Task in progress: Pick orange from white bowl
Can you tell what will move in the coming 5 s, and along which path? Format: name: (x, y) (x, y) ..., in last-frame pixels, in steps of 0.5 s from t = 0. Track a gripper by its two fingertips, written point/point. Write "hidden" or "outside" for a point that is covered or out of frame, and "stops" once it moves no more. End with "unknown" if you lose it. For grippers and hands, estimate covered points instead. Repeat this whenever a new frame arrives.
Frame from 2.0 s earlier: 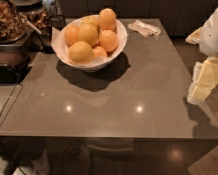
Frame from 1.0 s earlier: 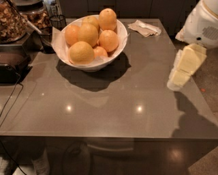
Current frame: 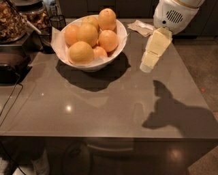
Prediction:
robot gripper: (145, 70)/(155, 32) (130, 57)/(143, 25) (116, 46)/(132, 23) (104, 39)/(123, 22) (92, 35)/(116, 20) (84, 31)/(109, 18) (81, 30)/(103, 19) (80, 28)/(100, 19) (79, 28)/(98, 19) (78, 31)/(98, 21) (78, 32)/(98, 23)

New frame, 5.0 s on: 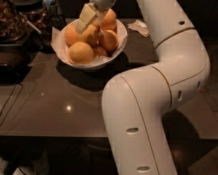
yellowish orange: (88, 35) (88, 35) (88, 35) (88, 35) (88, 35) (88, 35) (89, 35) (88, 33) (88, 30) (92, 35) (92, 35)
robot gripper: (78, 32)/(98, 23) (80, 34)/(99, 26) (81, 37)/(99, 28) (81, 39)/(99, 31) (82, 40)/(99, 32) (83, 40)/(100, 32) (83, 40)/(100, 32) (81, 38)/(98, 31) (81, 33)/(97, 27) (88, 23)/(91, 22) (88, 23)/(91, 22)

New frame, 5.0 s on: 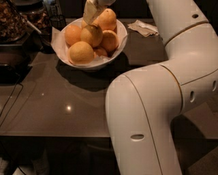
robot gripper: (88, 23)/(91, 22) (88, 23)/(91, 22) (81, 23)/(96, 19) (73, 24)/(102, 15) (73, 23)/(102, 15) (72, 22)/(102, 15) (72, 22)/(102, 15) (73, 21)/(102, 15) (73, 20)/(103, 15) (71, 18)/(103, 15) (69, 16)/(103, 16)

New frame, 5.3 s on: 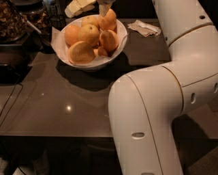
robot gripper: (68, 15)/(103, 16) (69, 15)/(105, 15) (70, 15)/(106, 15) (71, 16)/(106, 16) (72, 17)/(106, 19) (74, 21)/(107, 22) (76, 24)/(107, 25) (77, 27)/(106, 28) (76, 30)/(105, 30) (77, 32)/(105, 31) (79, 33)/(105, 32)

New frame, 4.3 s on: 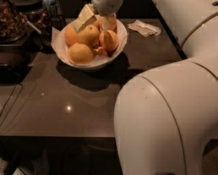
robot gripper: (76, 31)/(105, 31) (79, 32)/(105, 32) (78, 32)/(102, 30) (77, 32)/(101, 30) (75, 33)/(99, 30) (77, 33)/(100, 31) (79, 34)/(101, 33) (81, 35)/(101, 33) stops

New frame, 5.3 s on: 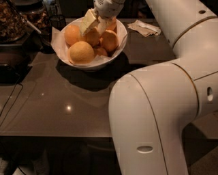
yellowish orange: (89, 35) (83, 34) (83, 34) (87, 35) stops
robot gripper: (82, 35)/(100, 34) (85, 25)/(93, 24) (86, 22)/(90, 21) (86, 22)/(90, 21) (85, 22)/(90, 22) (75, 21)/(97, 21) (68, 17)/(108, 17) (71, 21)/(106, 21) (74, 24)/(104, 24) (77, 28)/(102, 27) (79, 32)/(102, 31)

